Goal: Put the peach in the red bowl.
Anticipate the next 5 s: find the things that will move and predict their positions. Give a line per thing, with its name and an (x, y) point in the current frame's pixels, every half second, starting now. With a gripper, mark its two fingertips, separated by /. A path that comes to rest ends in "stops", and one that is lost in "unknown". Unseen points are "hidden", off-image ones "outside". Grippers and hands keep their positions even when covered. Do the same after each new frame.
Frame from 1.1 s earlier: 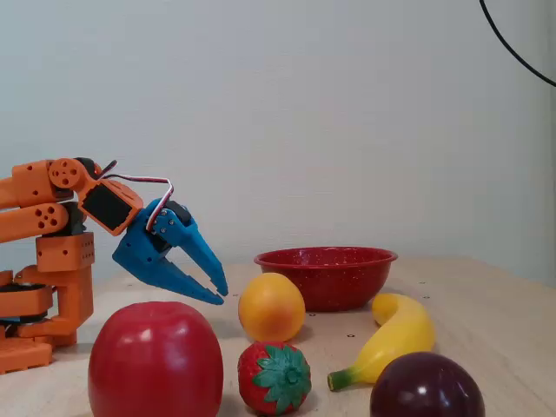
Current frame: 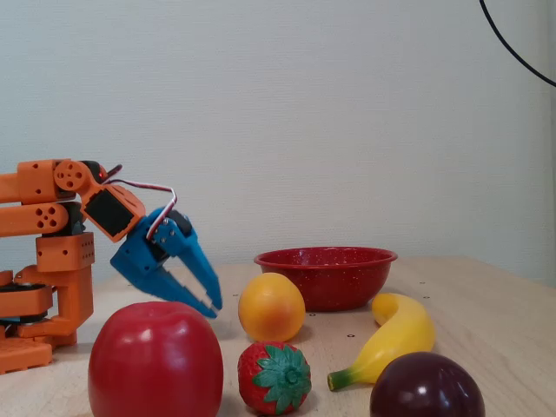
blue robot gripper: (214, 316)/(219, 308) (215, 285)/(240, 278) (217, 254)/(260, 248) (217, 266)/(287, 248) (216, 307)/(318, 268) (222, 328)/(335, 279) (234, 336)/(344, 283) (239, 340)/(347, 284) (242, 340)/(347, 285) (244, 340)/(346, 286) (248, 339)/(340, 295)

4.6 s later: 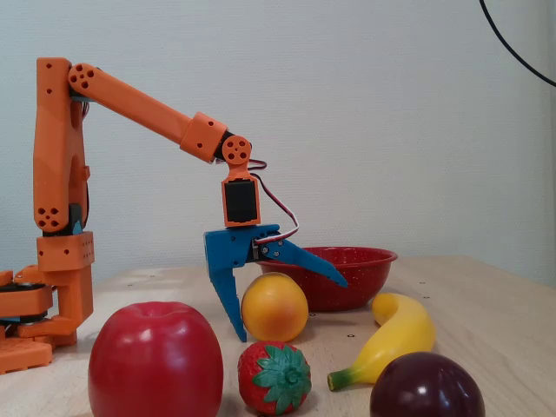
yellow-orange peach: (275, 308) (279, 308) (282, 308) (282, 308) (282, 308) (275, 308) (289, 239) (314, 207) (332, 230) (351, 253) (356, 265)
blue robot gripper: (244, 340)/(346, 286) (249, 339)/(338, 297) (254, 339)/(332, 307) (254, 340)/(331, 308) (255, 340)/(330, 308) (245, 338)/(322, 311) (261, 272)/(338, 238) (280, 232)/(348, 188) (284, 238)/(342, 187) (288, 244)/(336, 185) (274, 259)/(308, 212)

